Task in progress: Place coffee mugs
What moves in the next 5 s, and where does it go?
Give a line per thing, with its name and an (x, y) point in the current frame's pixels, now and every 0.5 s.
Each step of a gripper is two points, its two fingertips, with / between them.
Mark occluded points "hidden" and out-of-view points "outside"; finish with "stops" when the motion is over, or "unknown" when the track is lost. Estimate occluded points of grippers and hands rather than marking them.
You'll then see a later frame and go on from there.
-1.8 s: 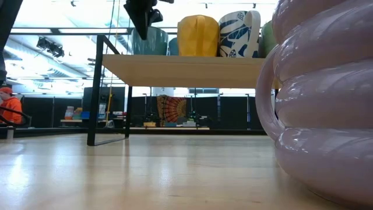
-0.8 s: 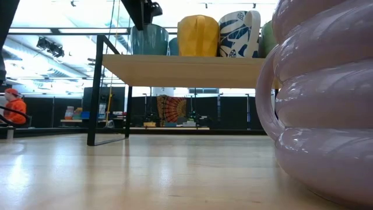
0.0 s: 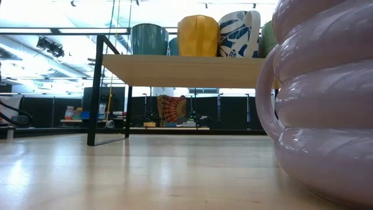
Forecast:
pink ribbed mug: (331, 101) (331, 101) (331, 101) (330, 101) (321, 101) (308, 100) (302, 99) stops
robot's left gripper: outside outside outside (286, 45)/(302, 28) (265, 54)/(275, 35) (209, 61)/(208, 30) outside outside outside (227, 4)/outside (230, 43)/outside

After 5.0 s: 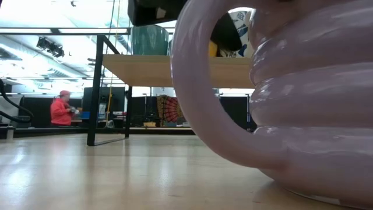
pink ribbed mug: (301, 99) (290, 96) (232, 56) (174, 15) (157, 17) (159, 23) (157, 23) (135, 24) (143, 26) (149, 29) (151, 32)
dark teal glossy mug: (149, 41) (149, 41) (149, 41) (149, 41) (149, 41) (149, 41) (149, 41) (149, 41) hidden hidden (158, 44)
robot's left gripper: (230, 43)/outside (235, 33)/(248, 18) outside outside outside outside outside outside (129, 1)/outside (138, 13)/(143, 11) (139, 19)/(146, 16)

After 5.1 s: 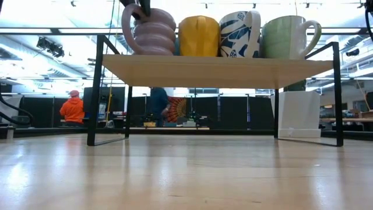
robot's left gripper: (138, 19)/(147, 16) (135, 9)/(149, 1) outside outside (121, 2)/(121, 2) (99, 5)/(99, 5) (84, 1)/(84, 1) (83, 6)/(83, 6) (75, 11)/(75, 11) (83, 31)/(82, 30) (83, 32)/(82, 30)

